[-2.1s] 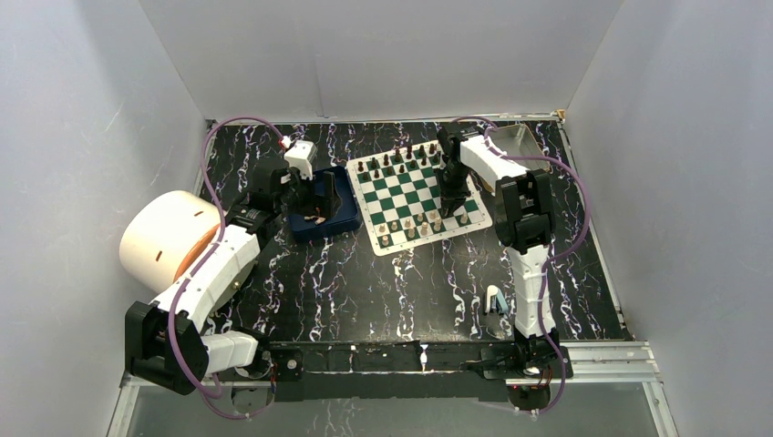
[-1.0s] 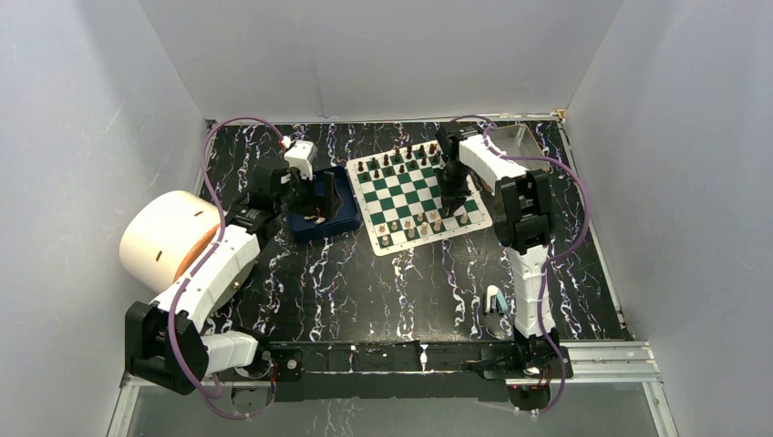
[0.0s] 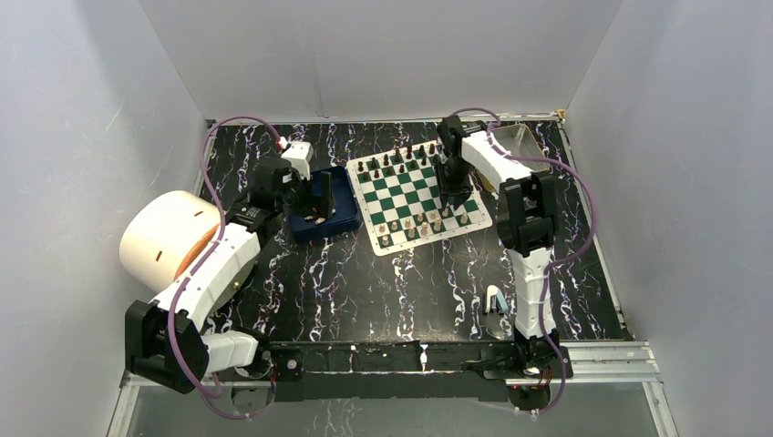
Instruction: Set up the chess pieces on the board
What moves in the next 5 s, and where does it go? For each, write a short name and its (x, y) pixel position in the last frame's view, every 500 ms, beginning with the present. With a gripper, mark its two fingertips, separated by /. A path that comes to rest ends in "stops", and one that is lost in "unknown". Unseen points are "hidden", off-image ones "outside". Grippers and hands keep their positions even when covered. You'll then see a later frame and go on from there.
robot's left gripper: (300, 196)/(334, 200) (294, 183)/(326, 186) (287, 185)/(309, 182) (293, 193)/(308, 192) (292, 195)/(303, 194) (292, 197)/(299, 197) (289, 201)/(296, 201) stops
robot's right gripper: (444, 209)/(454, 208) (437, 186)/(469, 185) (435, 180)/(464, 182) (442, 171)/(470, 173) (442, 170)/(470, 172) (442, 170)/(471, 171) (444, 169)/(472, 170) (443, 170)/(471, 172) stops

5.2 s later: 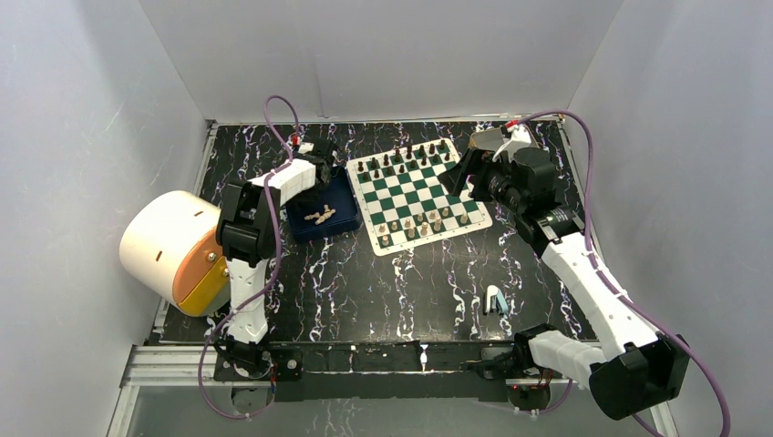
light wooden chess piece: (321, 218) (321, 218) (321, 218) (321, 218) (321, 218) hidden hidden (376, 211) (379, 218) (380, 220) hidden
robot's left gripper: (289, 201)/(296, 201) (295, 200)/(300, 200) (311, 201)/(316, 201) (312, 205)/(322, 206) (317, 206)/(322, 206) (323, 198)/(327, 199) (347, 183)/(351, 185) (375, 211)/(377, 216) (379, 218)/(380, 224) (380, 219)/(381, 225) (377, 213)/(381, 230)
robot's right gripper: (441, 175)/(469, 177) (441, 177)/(469, 179) (441, 177)/(469, 179) (441, 177)/(469, 179) (441, 177)/(470, 179) (439, 179)/(467, 181) (433, 171)/(458, 173) (408, 187)/(414, 188) (385, 202)/(393, 204) (377, 210)/(383, 211) (378, 213)/(380, 213)

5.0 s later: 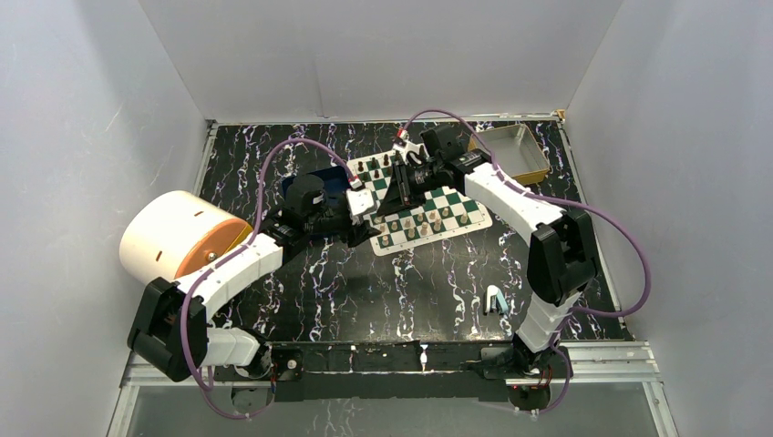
robot's left gripper: (376, 210)/(382, 231) (354, 192)/(377, 218) (337, 197)/(367, 214) (325, 196)/(356, 212) (322, 196)/(354, 212) (321, 196)/(353, 212) (321, 196)/(353, 212) (320, 196)/(352, 211) (311, 200)/(340, 209) (287, 205)/(310, 198) (296, 217)/(309, 204)
robot's right gripper: (379, 213)/(381, 213) (420, 189)/(423, 189) (472, 197)/(476, 197) (483, 209)/(486, 210) (478, 211)/(481, 211) (478, 211)/(480, 212) (474, 211)/(480, 212) (471, 203)/(484, 207) (461, 174)/(490, 184) (448, 187)/(474, 197) (449, 189)/(474, 198)

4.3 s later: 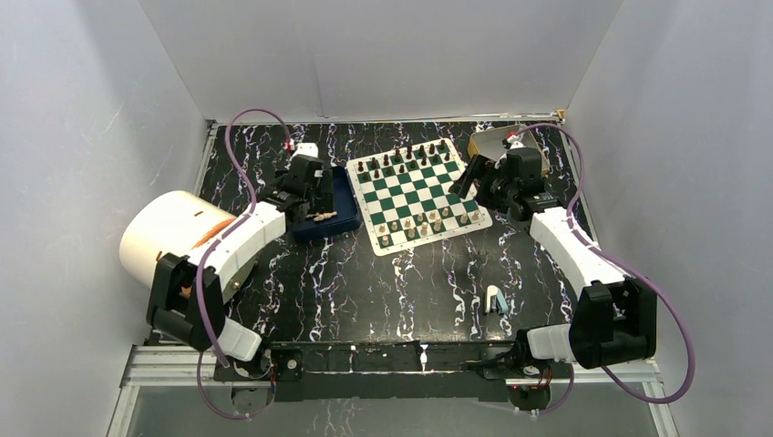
light wooden pawn: (312, 216) hidden hidden hidden hidden hidden (320, 216) (311, 210) (316, 218) (320, 225) (321, 229)
robot's left gripper: (293, 202)/(322, 201) (292, 213)/(307, 202) (297, 229)/(307, 216) (301, 233)/(309, 221) (304, 235)/(309, 227) (303, 233)/(305, 228) (296, 230)/(296, 229) (285, 219)/(286, 218) (284, 212)/(286, 211) (280, 204)/(282, 203) (282, 211)/(284, 211)

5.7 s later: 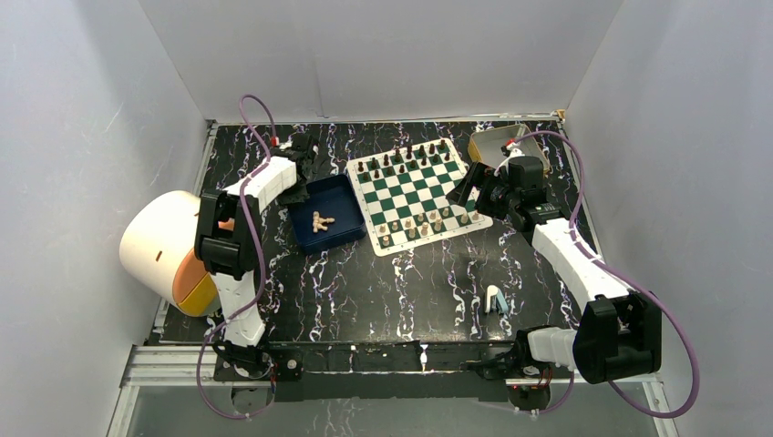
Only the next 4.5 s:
tall light wooden chess piece: (316, 222) (316, 222) (316, 222) (316, 222) (315, 223) (315, 223) (315, 213) (316, 204) (329, 198) (345, 185)
light wooden pawn: (321, 227) (321, 227) (321, 227) (321, 227) (320, 228) (320, 228) (319, 218) (319, 208) (332, 202) (347, 189)
robot's left gripper: (282, 206)/(287, 205) (287, 191)/(298, 190) (305, 202)/(315, 201) (311, 213)/(320, 212) (312, 217)/(320, 217) (314, 217)/(319, 217) (315, 209)/(320, 209) (313, 194)/(318, 194) (327, 187)/(332, 187) (343, 173)/(347, 172)
robot's right gripper: (449, 195)/(474, 205) (449, 195)/(475, 204) (450, 196)/(476, 205) (450, 196)/(475, 205) (449, 198)/(474, 207) (448, 199)/(473, 208) (426, 207)/(451, 213) (396, 205)/(419, 209) (379, 193)/(394, 195) (371, 186)/(379, 191)

